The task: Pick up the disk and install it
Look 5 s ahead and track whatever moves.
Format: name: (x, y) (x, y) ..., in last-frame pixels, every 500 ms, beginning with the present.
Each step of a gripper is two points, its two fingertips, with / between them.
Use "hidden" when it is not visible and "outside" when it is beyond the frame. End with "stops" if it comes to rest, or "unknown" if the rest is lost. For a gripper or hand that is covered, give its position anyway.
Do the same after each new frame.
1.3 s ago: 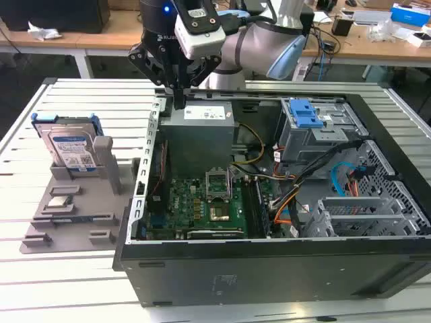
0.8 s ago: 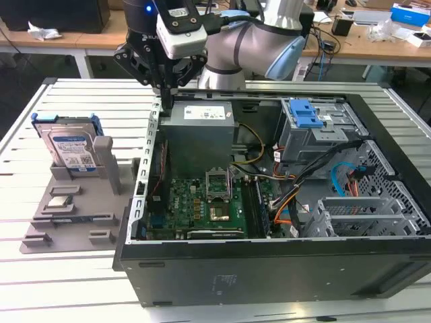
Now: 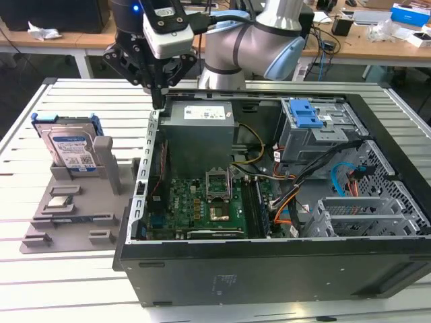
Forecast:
gripper: (153, 107)/(153, 107) (144, 107)/(143, 107) (135, 107)/(135, 107) (126, 107)/(126, 107) (116, 107)/(116, 107) (107, 107)/(107, 107) (99, 107)/(99, 107) (93, 107)/(92, 107) (83, 107)/(83, 107) (76, 107)/(76, 107) (69, 107)/(69, 107)

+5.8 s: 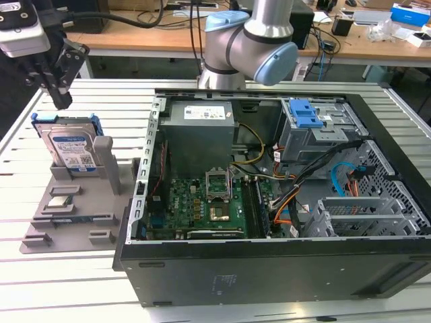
gripper: (57, 107)/(57, 107) (49, 107)/(49, 107) (41, 107)/(41, 107) (33, 107)/(33, 107) (27, 107)/(26, 107) (22, 107)/(21, 107) (15, 107)/(15, 107) (9, 108)/(9, 107) stops

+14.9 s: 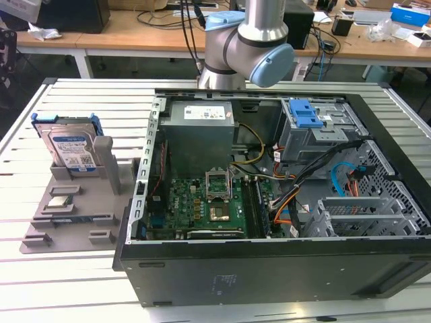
gripper: outside outside outside outside outside outside outside outside (2, 100)/outside (7, 98)/outside (13, 95)/(1, 110)

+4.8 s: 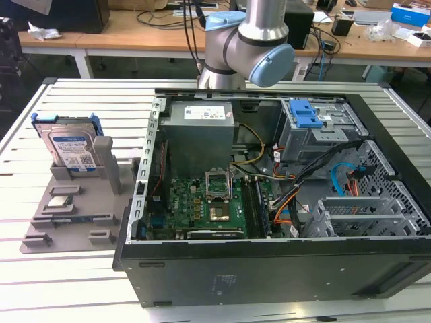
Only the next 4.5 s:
gripper: (11, 96)/outside (17, 94)/(5, 109) (21, 91)/(10, 106) (26, 88)/(16, 102) (28, 90)/(17, 105) (29, 92)/(18, 106) (30, 93)/(19, 107) (31, 96)/(21, 110) (33, 100)/(23, 114) (37, 105)/(27, 119)

